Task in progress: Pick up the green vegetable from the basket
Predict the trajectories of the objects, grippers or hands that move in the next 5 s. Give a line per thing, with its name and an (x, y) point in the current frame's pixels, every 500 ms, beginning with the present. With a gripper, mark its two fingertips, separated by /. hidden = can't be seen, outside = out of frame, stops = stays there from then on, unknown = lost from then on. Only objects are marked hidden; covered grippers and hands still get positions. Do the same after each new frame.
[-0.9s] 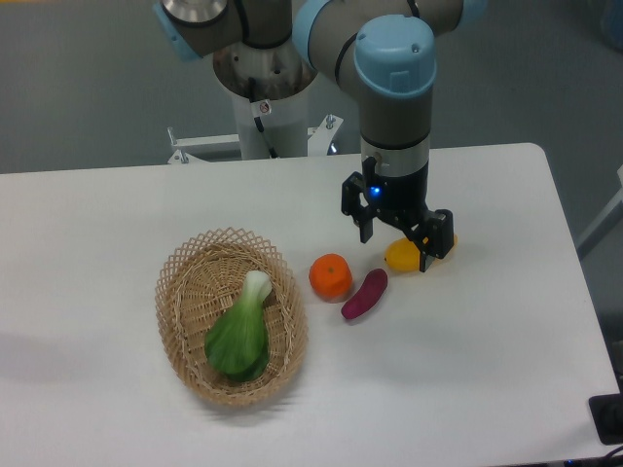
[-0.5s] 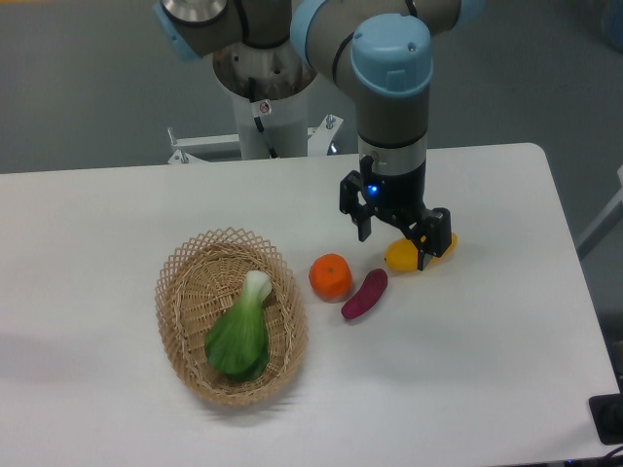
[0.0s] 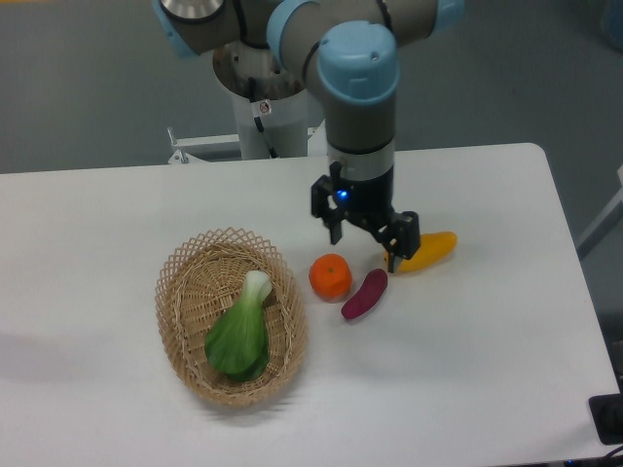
green bok choy: (240, 332) (240, 332) (240, 332) (240, 332) (240, 332) (240, 332) (240, 332) (240, 332) (246, 331) (281, 326) (316, 320)
gripper: (389, 268)/(338, 240) (343, 286)/(285, 270) (288, 304)/(237, 283) (274, 299)/(226, 279) (276, 304)/(230, 284) (272, 301)/(226, 282) (271, 302)/(226, 283) (272, 311)/(228, 293) (267, 307)/(247, 299) (268, 307)/(251, 299) (337, 291)/(317, 284)

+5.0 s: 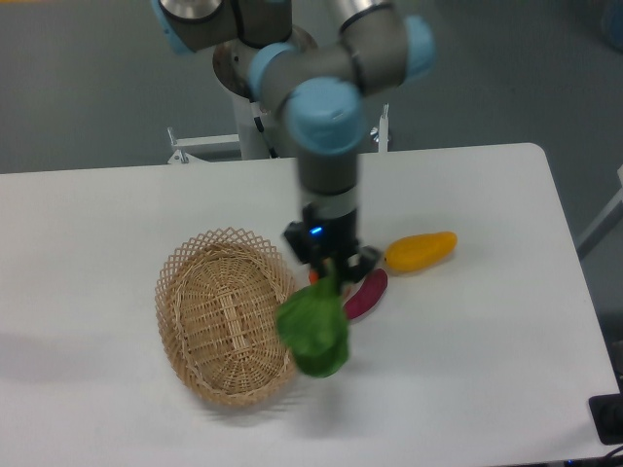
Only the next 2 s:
green bok choy: (316, 320) (403, 285) (460, 266) (482, 261) (483, 261)
gripper: (337, 291)/(317, 284) (437, 252)/(416, 242) (497, 239)/(476, 229) (515, 235)/(494, 225) (514, 236)/(493, 225)

